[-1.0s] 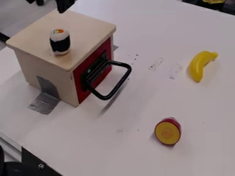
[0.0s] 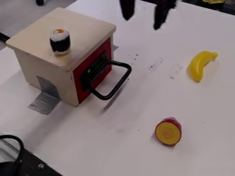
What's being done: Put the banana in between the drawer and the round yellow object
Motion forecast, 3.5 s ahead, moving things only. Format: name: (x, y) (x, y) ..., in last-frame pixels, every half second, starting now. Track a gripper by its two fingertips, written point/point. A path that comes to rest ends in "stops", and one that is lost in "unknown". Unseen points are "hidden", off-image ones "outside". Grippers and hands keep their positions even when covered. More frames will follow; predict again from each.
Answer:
yellow toy banana: (200, 64) (201, 64) (201, 64) (202, 67) (196, 56) (177, 37) (138, 71) (128, 106)
black robot gripper: (127, 20)/(156, 29) (177, 35)/(205, 43) (196, 52)/(221, 60) (185, 72)/(208, 82) (180, 63)/(197, 71) (158, 47)/(177, 54) (119, 79)/(137, 88) (108, 112)/(126, 124)

